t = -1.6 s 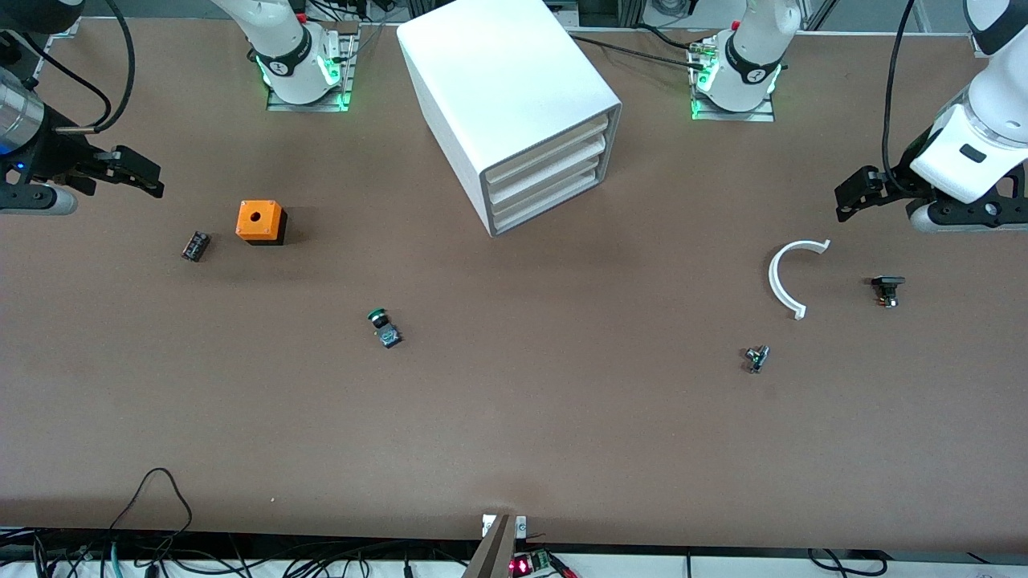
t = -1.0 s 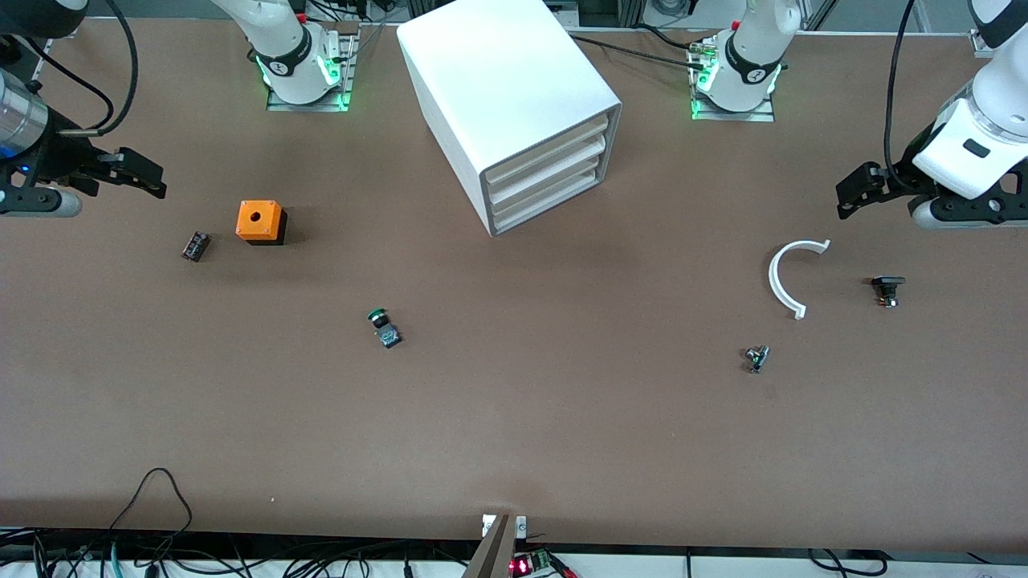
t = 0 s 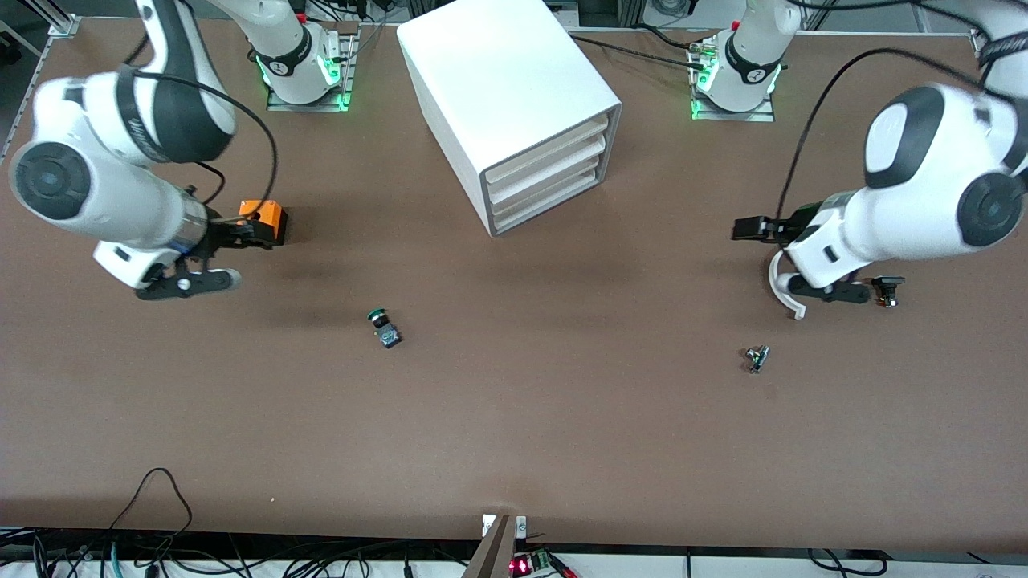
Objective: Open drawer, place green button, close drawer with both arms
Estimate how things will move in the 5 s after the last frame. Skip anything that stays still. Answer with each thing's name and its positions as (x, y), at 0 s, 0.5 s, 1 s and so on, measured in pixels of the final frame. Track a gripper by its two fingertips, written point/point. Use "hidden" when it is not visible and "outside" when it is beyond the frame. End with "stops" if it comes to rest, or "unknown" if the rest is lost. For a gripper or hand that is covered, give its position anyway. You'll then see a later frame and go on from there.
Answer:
green push button: (384, 328) (384, 328) (384, 328) (384, 328) (384, 328) (384, 328) (384, 328) (384, 328) hidden hidden (525, 254)
white drawer: (525, 164) (525, 164) (525, 164) (525, 164) (528, 168) (559, 210) (570, 226) stops
robot's left gripper: (733, 233)/(780, 240) (613, 226)/(643, 231) (564, 197)/(589, 204) (553, 178)/(573, 183) (555, 180)/(565, 183) (597, 245)/(603, 246) (640, 286)/(662, 289) (775, 265)/(818, 281) (860, 205)/(924, 211) stops
robot's right gripper: (213, 252)/(267, 245) (282, 282)/(329, 271) (335, 308)/(377, 294) (350, 326)/(390, 312) (359, 331)/(400, 316) (363, 332)/(401, 319) (376, 334)/(397, 326) (378, 334)/(397, 327) (407, 333)/(425, 322) (465, 308)/(478, 290) (518, 277)/(520, 257)

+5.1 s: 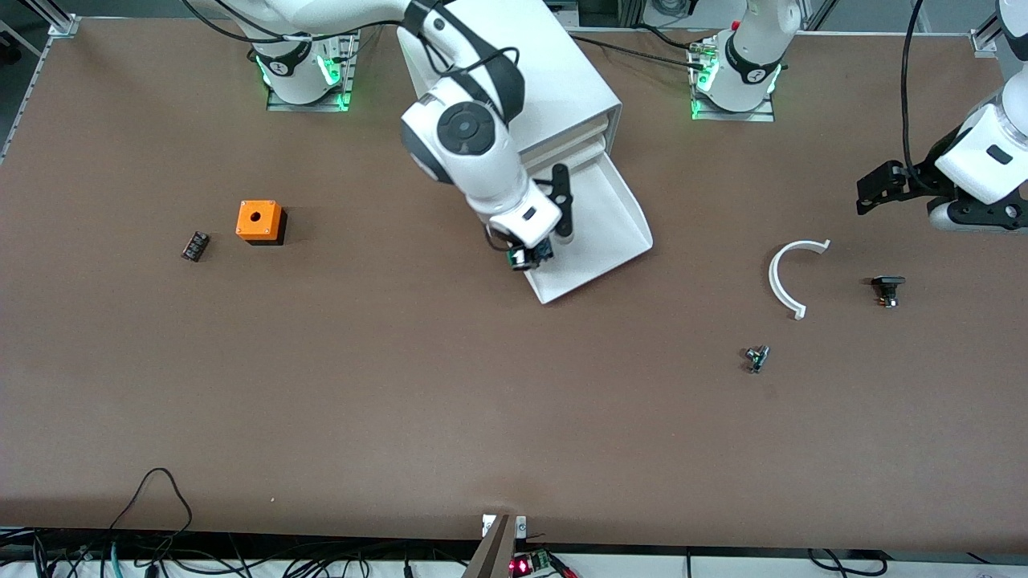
green push button: (525, 254) (547, 235) (565, 220) (565, 220) (565, 220) (565, 220) (565, 218) (554, 200) hidden hidden hidden
white drawer: (570, 226) (570, 226) (570, 226) (570, 226) (570, 226) (570, 226) (569, 225) (558, 206) (546, 189) (534, 174) (525, 164)
robot's left gripper: (861, 208)/(926, 211) (861, 210)/(925, 212) (861, 210)/(925, 212) (861, 211)/(926, 213) (832, 251)/(889, 252) (678, 308)/(722, 300) (597, 296)/(633, 278) (585, 279)/(620, 261) (565, 236)/(602, 223) (551, 211)/(589, 201) (553, 213)/(592, 203)
robot's right gripper: (531, 266)/(531, 246) (575, 226)/(568, 208) (572, 225)/(565, 207) (568, 252)/(568, 213) (500, 299)/(527, 256) (404, 316)/(454, 299) (338, 301)/(390, 307) (171, 281)/(226, 298) (114, 276)/(173, 283) (108, 279)/(168, 279) (106, 246)/(166, 246)

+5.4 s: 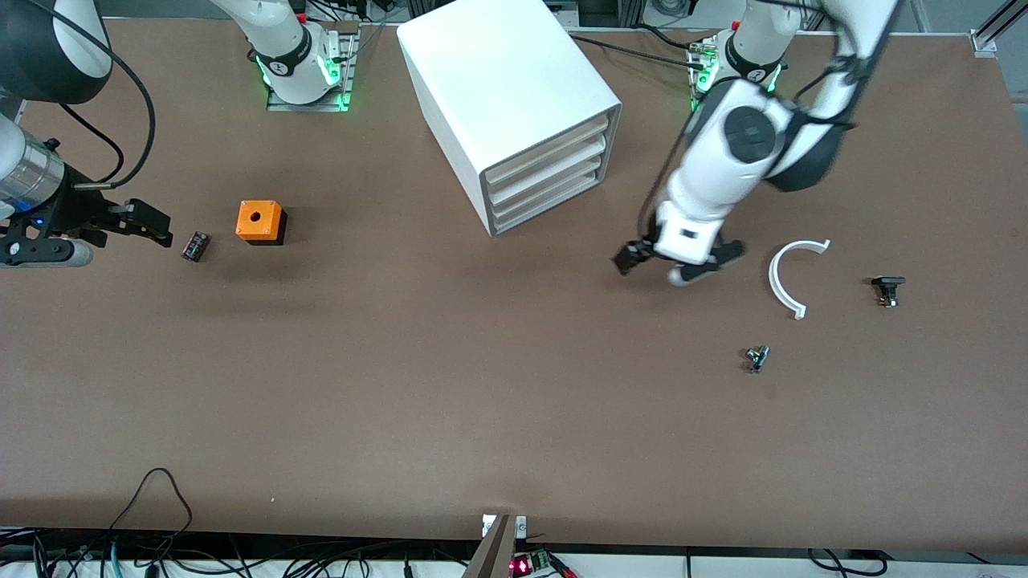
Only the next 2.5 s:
robot's left gripper: (621, 269)/(660, 251) (771, 232)/(827, 226) (858, 206)/(924, 202) stops

